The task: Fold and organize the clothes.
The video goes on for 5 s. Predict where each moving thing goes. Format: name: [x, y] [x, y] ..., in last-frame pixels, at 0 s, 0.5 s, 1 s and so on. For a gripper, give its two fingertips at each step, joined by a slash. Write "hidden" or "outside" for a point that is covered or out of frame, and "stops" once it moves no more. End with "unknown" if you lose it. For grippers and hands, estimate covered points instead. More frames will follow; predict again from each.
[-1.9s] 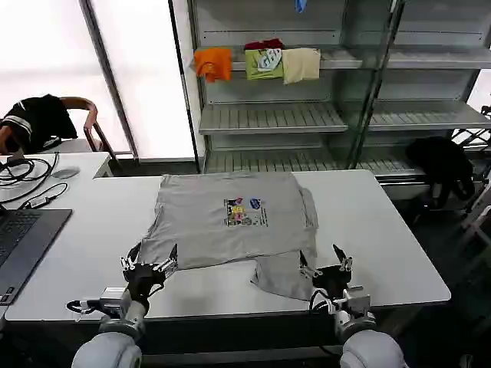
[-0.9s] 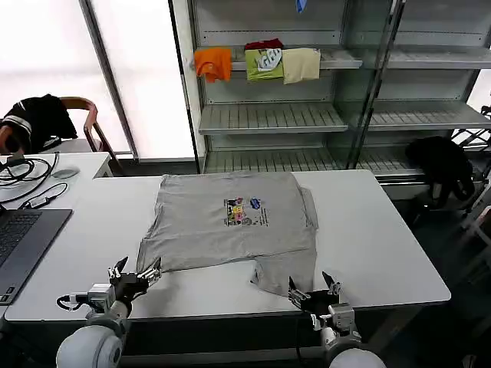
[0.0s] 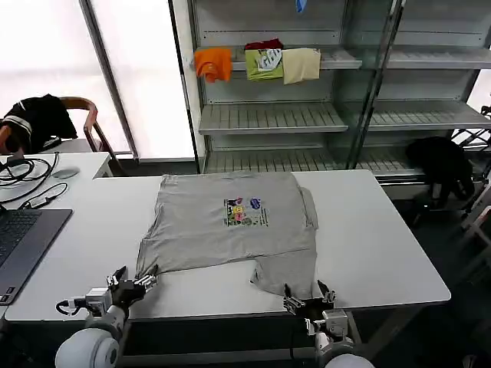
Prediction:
gray printed T-shirt: [235, 222] [235, 222] [235, 222] [234, 220] [233, 214] [233, 206] stops
robot's left gripper: [141, 265]/[143, 265] [149, 268]/[150, 268] [153, 266]/[153, 266] [158, 249]/[158, 249] [159, 227]/[159, 227] [155, 206]/[155, 206] [155, 205]/[156, 204] [148, 205]/[171, 204] [142, 206]/[166, 205] [141, 208]/[166, 208] [143, 213]/[168, 214]
robot's right gripper: [302, 281]/[302, 281] [302, 284]/[302, 284] [303, 277]/[303, 277] [307, 247]/[307, 247] [304, 215]/[304, 215] [297, 189]/[297, 189] [292, 189]/[292, 189] [278, 190]/[301, 188] [271, 186]/[293, 188] [281, 191]/[304, 193] [301, 203]/[325, 203]

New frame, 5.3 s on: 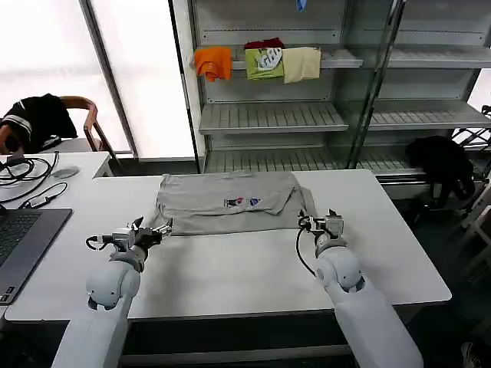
gray printed T-shirt: [234, 203] [234, 204] [234, 204] [235, 206] [236, 211] [239, 223] [241, 236] [244, 249] stops
robot's left gripper: [146, 216]/[170, 217] [146, 223]/[170, 223] [155, 228]/[156, 228] [157, 233]/[158, 233] [153, 235]/[154, 235] [154, 241]/[155, 241] [155, 262]/[156, 262] [143, 277]/[172, 281] [140, 268]/[171, 272] [126, 242]/[158, 247] [136, 215]/[165, 222]
robot's right gripper: [304, 208]/[328, 207] [300, 217]/[323, 214] [309, 222]/[309, 222] [310, 225]/[310, 225] [311, 224]/[311, 224] [316, 236]/[316, 236] [327, 261]/[327, 261] [320, 281]/[349, 280] [334, 263]/[365, 264] [338, 225]/[368, 226] [319, 187]/[347, 185]

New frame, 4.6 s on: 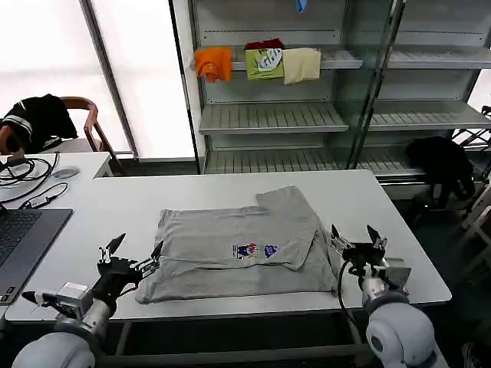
robot's left gripper: [126, 236]/[159, 242] [138, 209]/[166, 216] [149, 193]/[174, 199] [156, 194]/[180, 198] [158, 198]/[180, 201] [160, 205]/[181, 207] [157, 210]/[178, 212] [169, 216]/[170, 216] [172, 216]/[172, 216] [170, 212]/[171, 212] [169, 206]/[170, 206]
robot's right gripper: [335, 216]/[365, 216] [317, 183]/[344, 181] [308, 168]/[333, 166] [295, 164]/[318, 162] [287, 175]/[308, 173] [286, 187]/[306, 185] [287, 194]/[307, 192] [299, 199]/[299, 199] [303, 203]/[303, 203] [303, 198]/[303, 198] [303, 180]/[303, 180]

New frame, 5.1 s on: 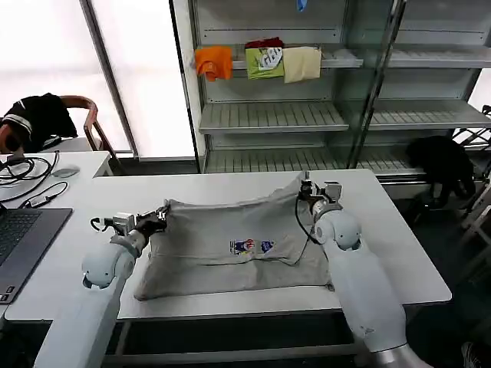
gray printed T-shirt: [242, 245] [242, 245] [242, 257] [243, 261] [244, 265] [245, 266] [245, 266] [245, 266] [245, 266] [236, 264] [209, 261]
robot's left gripper: [168, 205]/[169, 205] [162, 207]/[162, 207] [165, 223]/[165, 223] [165, 240]/[165, 240] [167, 250]/[169, 250] [153, 243]/[179, 249] [144, 235]/[172, 238] [145, 248]/[172, 248] [162, 258]/[162, 258] [160, 258]/[160, 258] [123, 241]/[123, 241]
robot's right gripper: [304, 178]/[304, 178] [309, 181]/[309, 181] [314, 203]/[314, 203] [319, 233]/[319, 233] [321, 245]/[321, 245] [316, 248]/[342, 247] [342, 230]/[372, 230] [347, 226]/[379, 225] [349, 223]/[380, 223] [352, 219]/[383, 219] [348, 216]/[379, 216]

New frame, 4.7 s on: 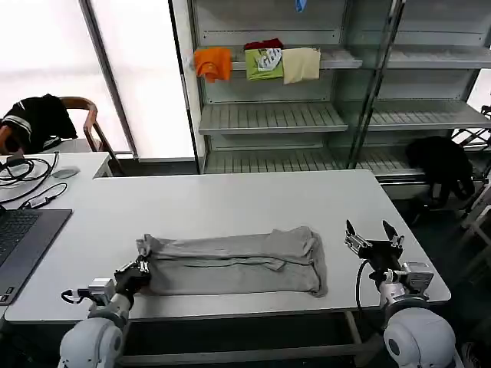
gray printed T-shirt: [232, 264] [195, 259] [169, 254] [189, 254] [199, 255] stops
robot's left gripper: [152, 253]/[152, 253] [90, 229]/[90, 229] [97, 214]/[97, 214] [163, 219]/[163, 219] [211, 224]/[211, 224] [217, 229]/[240, 242] [238, 236]/[261, 247] [225, 211]/[250, 216] [164, 214]/[188, 213] [149, 234]/[172, 232] [149, 245]/[172, 243]
robot's right gripper: [351, 218]/[383, 218] [347, 216]/[378, 216] [352, 219]/[383, 220] [358, 229]/[390, 230] [362, 240]/[395, 242] [356, 244]/[388, 245] [354, 244]/[385, 245] [345, 240]/[376, 240] [332, 233]/[362, 231] stops

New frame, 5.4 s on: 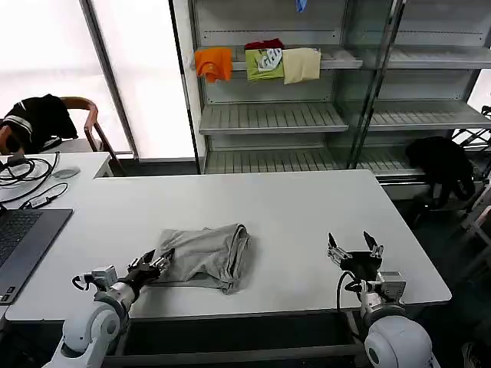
gray printed T-shirt: [199, 258] [196, 258] [141, 251] [84, 241] [85, 236] [163, 232] [200, 241] stops
robot's left gripper: [163, 250]/[163, 250] [164, 250]/[164, 250] [129, 243]/[130, 242] [37, 212]/[38, 212] [53, 201]/[54, 201] [169, 213]/[169, 213] [224, 218]/[247, 228] [230, 211]/[254, 219] [178, 196]/[204, 202] [139, 195]/[168, 199] [131, 199]/[160, 202]
robot's right gripper: [333, 231]/[363, 229] [333, 229]/[363, 227] [330, 226]/[360, 224] [328, 227]/[357, 226] [334, 233]/[363, 232] [339, 243]/[368, 242] [334, 245]/[363, 245] [320, 241]/[347, 241] [284, 231]/[308, 232] [247, 224]/[270, 226] [229, 233]/[253, 235]

